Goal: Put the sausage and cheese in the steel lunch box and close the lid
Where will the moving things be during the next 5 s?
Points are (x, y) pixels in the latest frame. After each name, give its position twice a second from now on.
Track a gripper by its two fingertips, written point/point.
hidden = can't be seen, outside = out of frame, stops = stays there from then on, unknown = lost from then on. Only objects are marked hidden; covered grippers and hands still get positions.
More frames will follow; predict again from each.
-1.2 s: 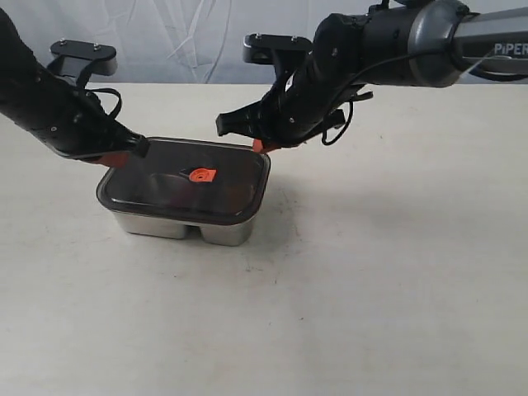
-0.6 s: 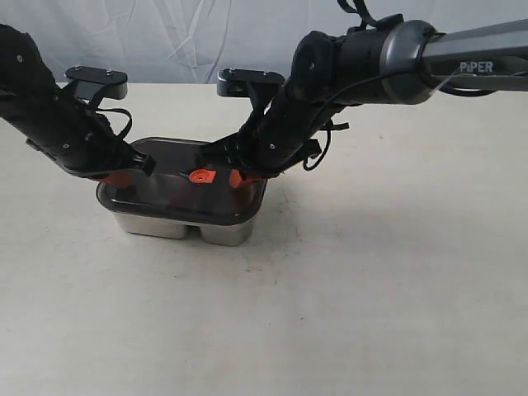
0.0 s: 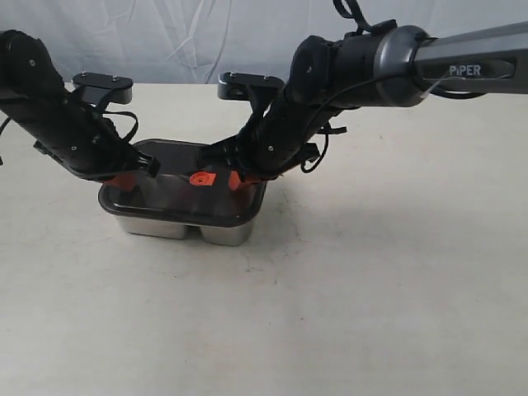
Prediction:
robot's left gripper: (133, 193)/(134, 193) (130, 156)/(130, 156) outside outside outside outside outside outside outside outside outside
robot's right gripper: (234, 188)/(234, 188) (247, 154)/(247, 154) (348, 145)/(348, 145) outside outside outside stops

